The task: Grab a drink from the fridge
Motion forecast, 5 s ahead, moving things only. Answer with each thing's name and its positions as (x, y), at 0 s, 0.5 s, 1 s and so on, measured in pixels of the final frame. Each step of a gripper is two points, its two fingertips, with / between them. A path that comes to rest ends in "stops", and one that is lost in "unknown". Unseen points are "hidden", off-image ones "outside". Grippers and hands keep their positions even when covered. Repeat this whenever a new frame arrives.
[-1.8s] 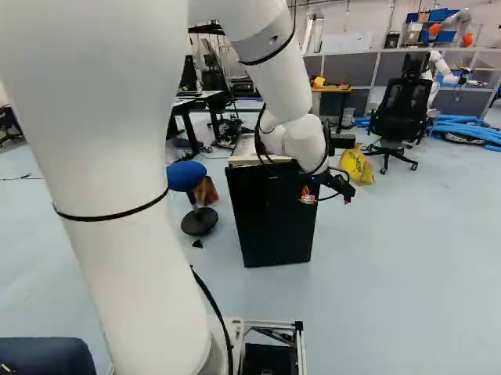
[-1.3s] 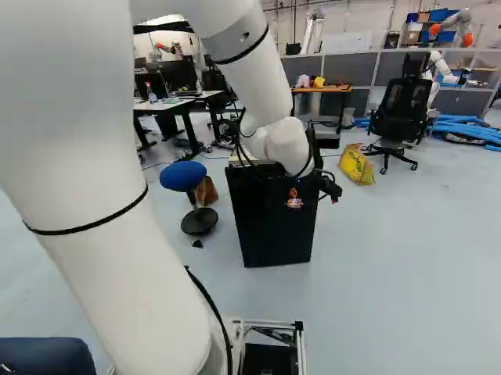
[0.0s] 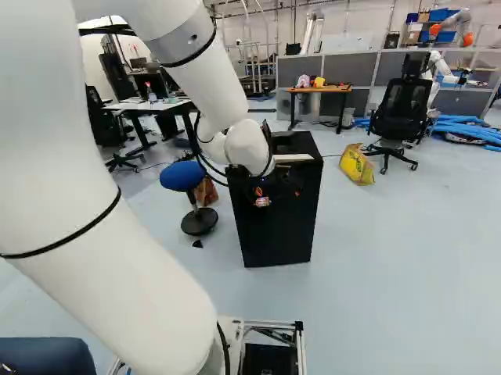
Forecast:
black robot gripper: (265, 189)/(297, 194) (254, 184)/(285, 187) (251, 184)/(282, 187) (249, 183)/(279, 186) (247, 183)/(277, 186) (247, 182)/(276, 185) (248, 180)/(277, 183) (248, 178)/(277, 181) stops

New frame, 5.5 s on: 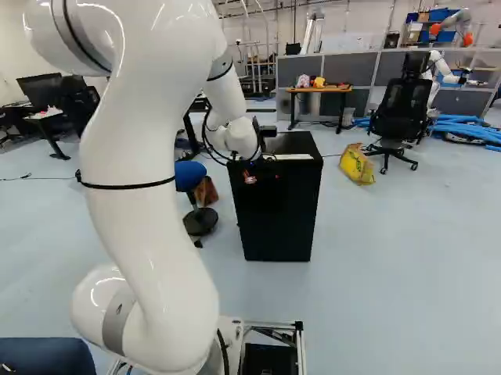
black robot gripper: (249, 174)/(277, 177) (244, 178)/(274, 180) (239, 176)/(271, 177) (236, 163)/(269, 163) (236, 152)/(269, 152) (239, 145)/(270, 144) (241, 141)/(271, 140) (243, 138)/(272, 137) (245, 135)/(273, 133) (248, 132)/(275, 131) (250, 131)/(277, 130)

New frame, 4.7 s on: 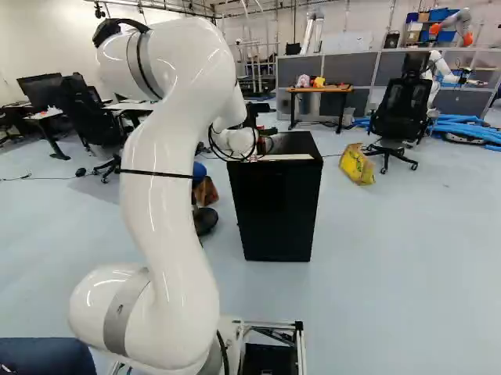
red drink can: (260, 134) (260, 134) (260, 134) (260, 134) (260, 134) (261, 134) (263, 131) (262, 125) (261, 123) (260, 123) (257, 125)
black robot gripper: (249, 131)/(276, 130) (251, 131)/(278, 130) (253, 132)/(279, 130) (254, 133)/(279, 132) (254, 133)/(278, 132) (256, 132)/(272, 131) (257, 129)/(270, 128) (257, 123)/(270, 122) (256, 121)/(269, 120) (254, 121)/(267, 120) (251, 122)/(265, 121)

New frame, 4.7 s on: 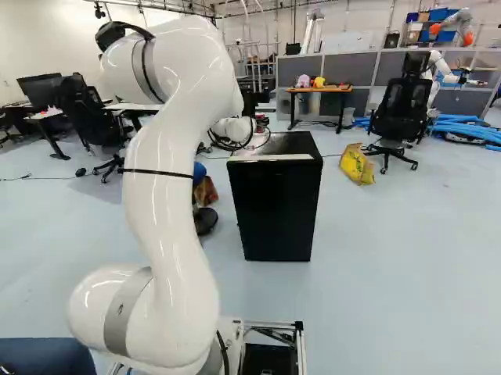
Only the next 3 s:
red drink can: (259, 123) (256, 126) (250, 130) (243, 140) (238, 153) (232, 166) (227, 177)
black robot gripper: (254, 121)/(267, 120) (250, 123)/(264, 122) (244, 127)/(259, 127) (236, 137)/(252, 136) (230, 150)/(246, 149) (224, 163)/(241, 162) (218, 173)/(236, 173)

